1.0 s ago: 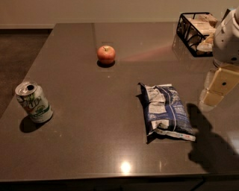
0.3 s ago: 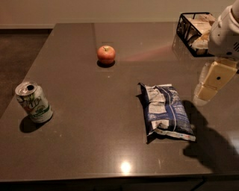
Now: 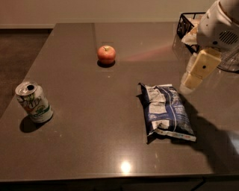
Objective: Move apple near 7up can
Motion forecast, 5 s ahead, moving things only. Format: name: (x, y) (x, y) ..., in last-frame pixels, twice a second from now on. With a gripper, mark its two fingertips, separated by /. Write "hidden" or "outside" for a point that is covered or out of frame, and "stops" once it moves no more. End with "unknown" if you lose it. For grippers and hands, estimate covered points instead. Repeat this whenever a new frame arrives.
red apple: (106, 55) (106, 55) (106, 55) (106, 55) (106, 55) (105, 55) (103, 57) (104, 55) (103, 52) (91, 59) (80, 66)
robot gripper: (184, 91)/(183, 40) (156, 75)/(162, 33) (130, 66)/(144, 31) (108, 61)/(126, 32) (96, 61)/(115, 37) (91, 62)/(109, 44) (95, 62)/(105, 52) (96, 59)/(106, 50) (97, 59)/(105, 47) (87, 68)/(93, 53) (77, 77)/(81, 59)

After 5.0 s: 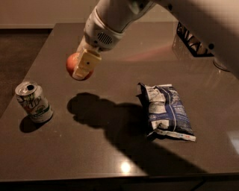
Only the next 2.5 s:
red apple: (80, 66) (71, 83) (65, 96) (63, 101) (63, 106) (62, 106)
robot gripper: (77, 77)/(81, 59) (70, 94)/(71, 74) (65, 107)/(65, 85) (63, 112)/(63, 90) (62, 116)/(62, 94) (61, 116)/(62, 94)

